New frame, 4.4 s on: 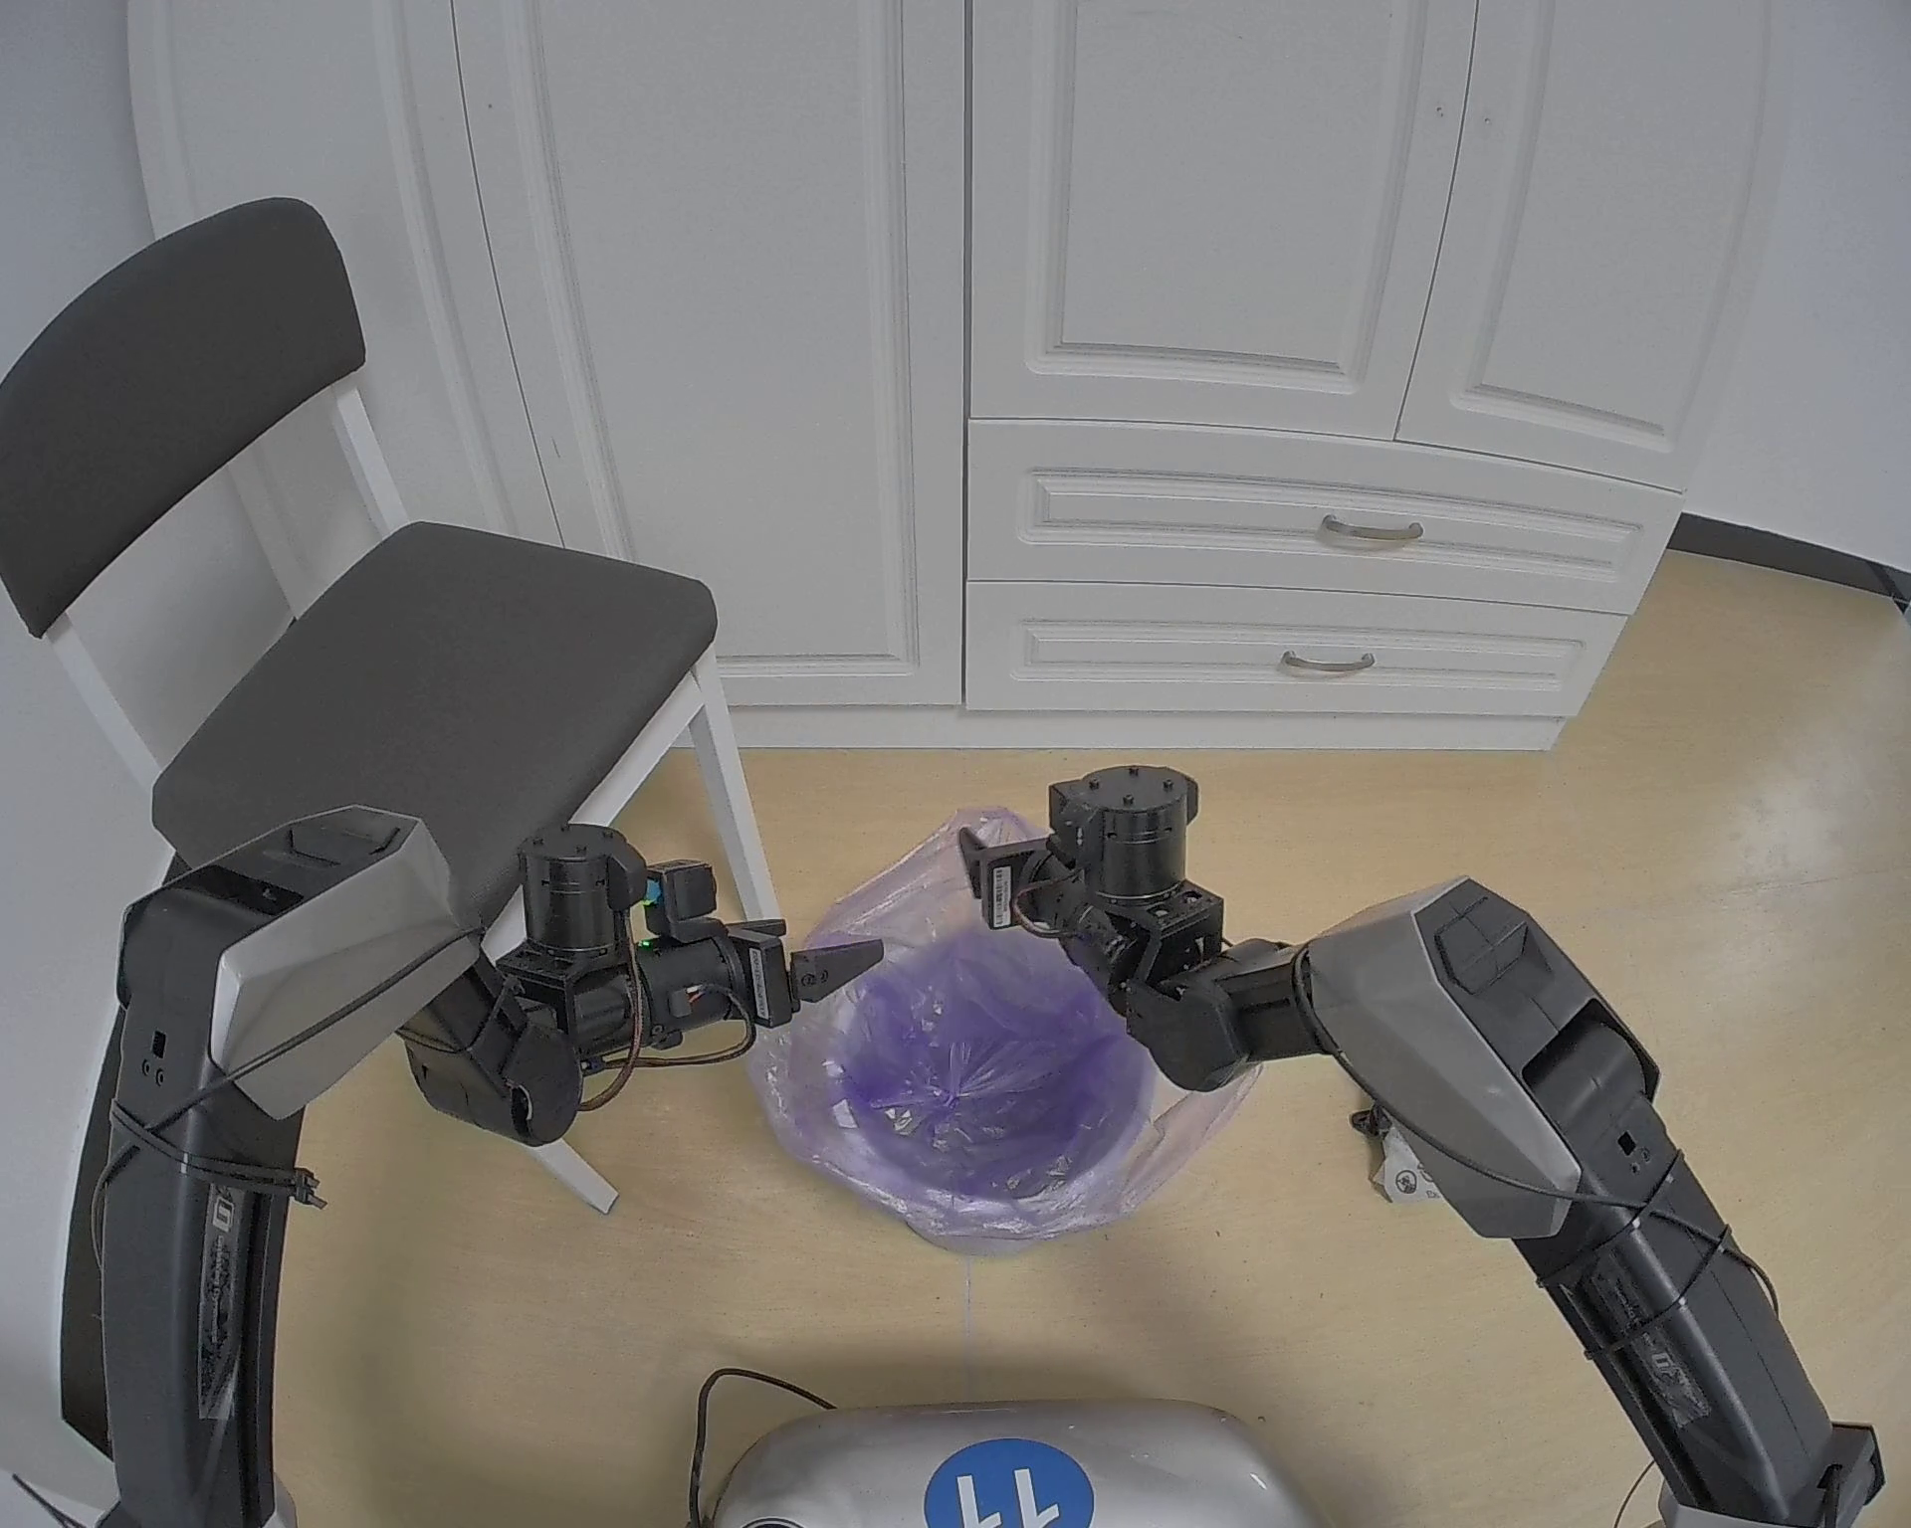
purple plastic bag: (1000, 1041) (1002, 1046) (1005, 1050) (1006, 1054) (1003, 1056) (1001, 1059) (1000, 1088) (1000, 1095) (986, 1102) stops
robot's left gripper: (782, 926)/(875, 944) (784, 938)/(879, 953) (776, 933)/(889, 927) (753, 952)/(864, 944) (724, 940)/(832, 932) (732, 936)/(840, 919) (712, 977)/(822, 962) (697, 976)/(809, 962) (694, 1002)/(799, 1028) (645, 1026)/(745, 1067) (661, 1034)/(759, 1067)
robot's right gripper: (971, 833)/(1075, 815) (993, 954)/(1122, 924) (1134, 980)/(1261, 996) (1199, 1008)/(1314, 1025) (1184, 980)/(1291, 1011) (1176, 972)/(1278, 1008) (1194, 1016)/(1297, 1050) (1200, 1018)/(1304, 1052) (1211, 1091)/(1322, 1097) (1201, 1093)/(1309, 1101) (1200, 1076)/(1305, 1090)

